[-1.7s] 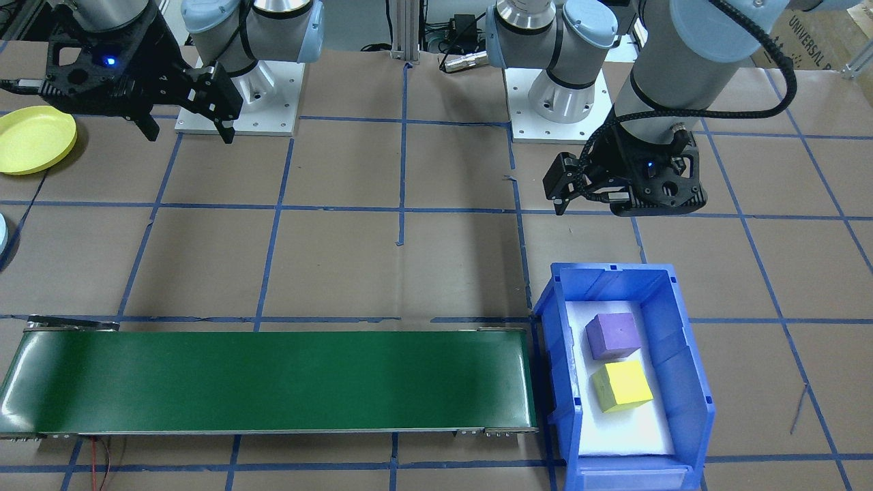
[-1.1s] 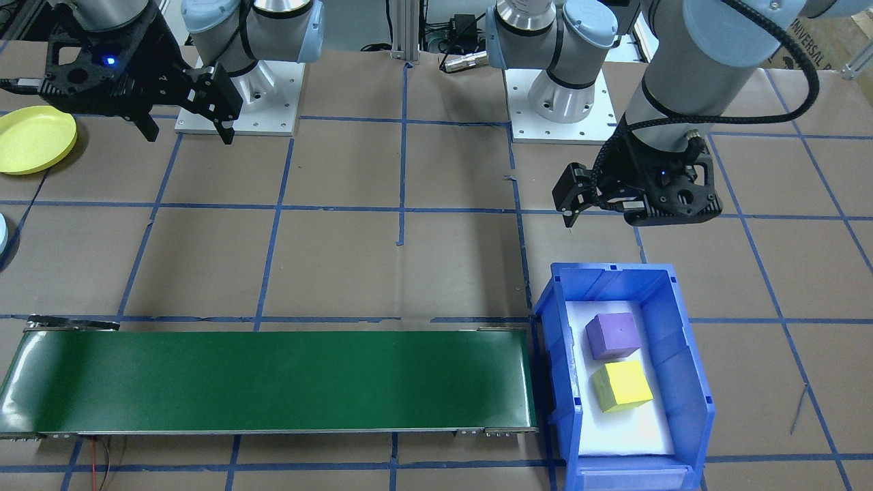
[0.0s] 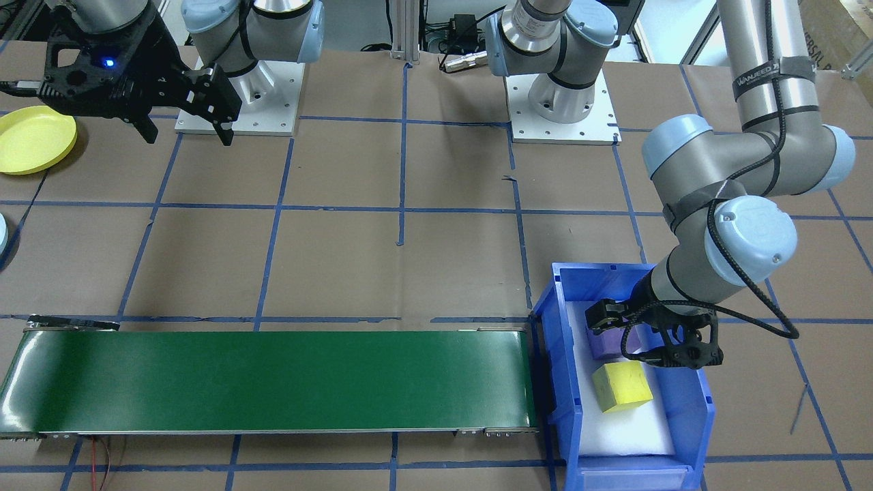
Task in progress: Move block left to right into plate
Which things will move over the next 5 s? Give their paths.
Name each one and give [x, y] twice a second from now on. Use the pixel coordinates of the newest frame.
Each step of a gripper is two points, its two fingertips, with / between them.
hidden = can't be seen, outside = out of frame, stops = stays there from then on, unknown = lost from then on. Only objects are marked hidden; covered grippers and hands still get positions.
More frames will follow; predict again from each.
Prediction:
purple block: [614, 334] [614, 334] [621, 334] [644, 333] [642, 337] [593, 350] [543, 362] [500, 373] [478, 373] [457, 374] [435, 375]
right gripper: [596, 338]/[649, 352] [594, 337]/[642, 350] [598, 333]/[644, 346] [618, 326]/[669, 336] [616, 325]/[668, 334] [567, 340]/[618, 349] [519, 354]/[567, 365] [491, 367]/[537, 379] [531, 376]/[579, 388] [571, 384]/[620, 398] [606, 391]/[657, 406]

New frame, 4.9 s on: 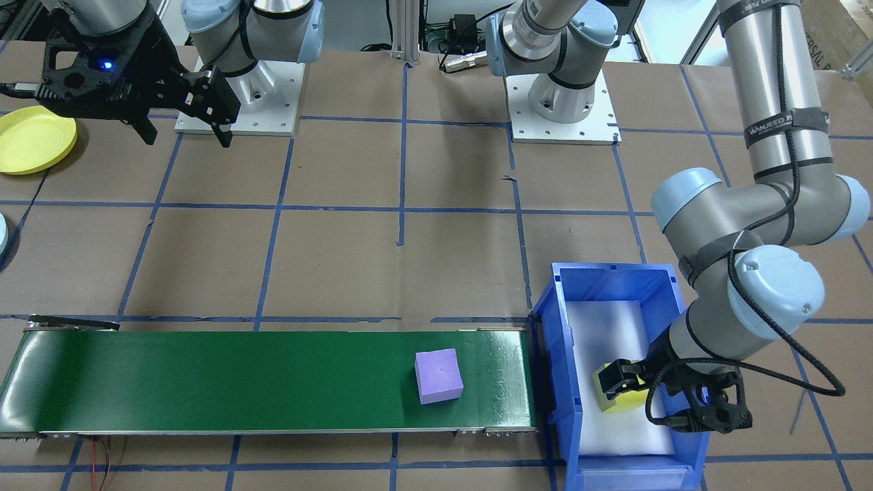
purple block: [438, 375] [416, 376] [394, 376] [372, 376] [349, 376] [326, 376] [303, 376] [281, 376] [258, 376] [236, 376] [213, 376]
yellow block: [622, 386] [633, 388] [644, 390] [608, 385] [556, 379] [504, 372] [475, 370] [457, 371] [440, 371] [418, 371] [396, 371]
left gripper: [225, 145]/[150, 142] [225, 146]/[150, 143] [225, 147]/[150, 144] [183, 171]/[115, 174] [126, 204]/[67, 213] [68, 236]/[20, 253] [51, 270]/[3, 287] [57, 304]/[5, 318] [63, 334]/[7, 347] [80, 336]/[27, 354] [97, 337]/[47, 361]
right gripper: [606, 391]/[656, 406] [612, 391]/[663, 406] [619, 391]/[671, 406] [582, 387]/[634, 401] [530, 381]/[581, 393] [478, 375]/[529, 385] [481, 341]/[536, 347] [513, 291]/[577, 291] [544, 245]/[615, 239] [554, 222]/[624, 215] [562, 202]/[633, 194]

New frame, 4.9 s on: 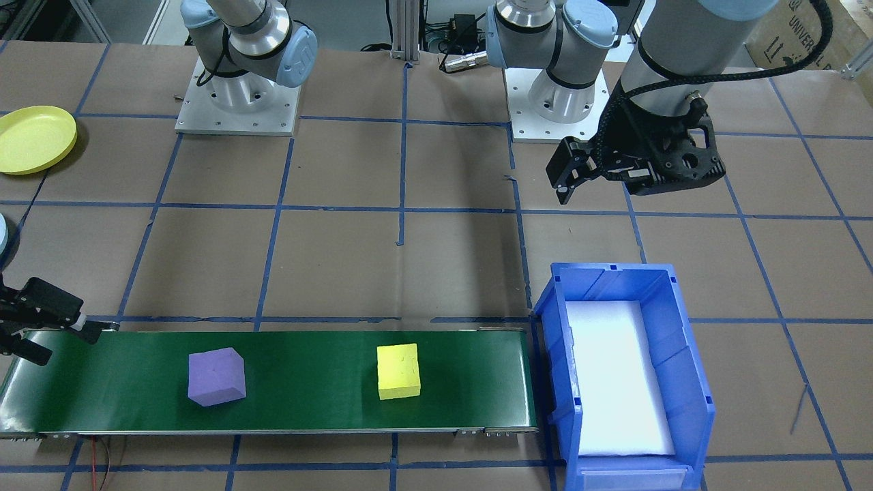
purple block: [216, 376] [193, 376] [171, 376] [148, 377] [125, 378] [113, 378] hidden hidden hidden hidden hidden
yellow block: [398, 371] [377, 371] [355, 371] [333, 372] [311, 372] [289, 372] [267, 372] [245, 372] [223, 372] [200, 372] [177, 372]
left gripper: [96, 337]/[45, 360] [107, 340]/[59, 364] [117, 344]/[72, 368] [123, 347]/[78, 370] [129, 350]/[83, 373] [132, 352]/[86, 374] outside outside outside outside outside

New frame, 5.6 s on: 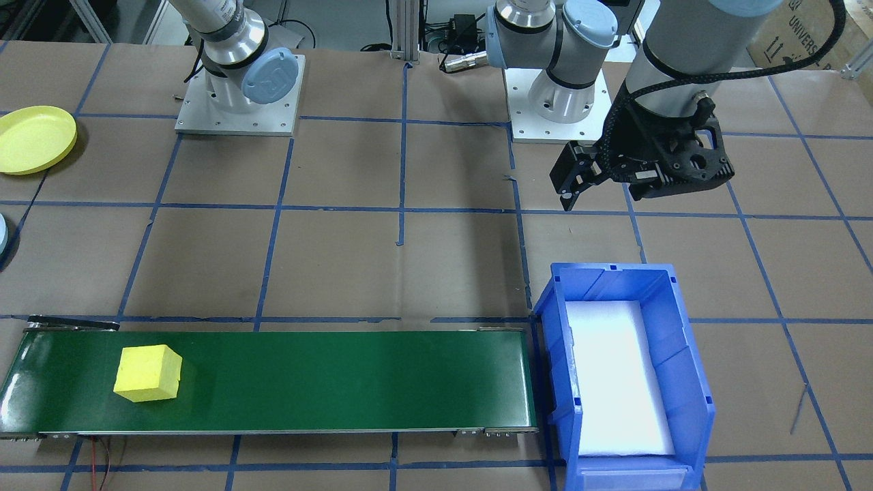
yellow block: [147, 372] [124, 372] [101, 372] [76, 371] [43, 364] [26, 360] hidden hidden hidden [40, 136] [40, 136]
left gripper: outside outside outside [91, 373]/[40, 382] [63, 360]/[14, 369] [49, 353]/[0, 363] outside outside outside [27, 139]/[1, 149] [49, 169]/[3, 175]

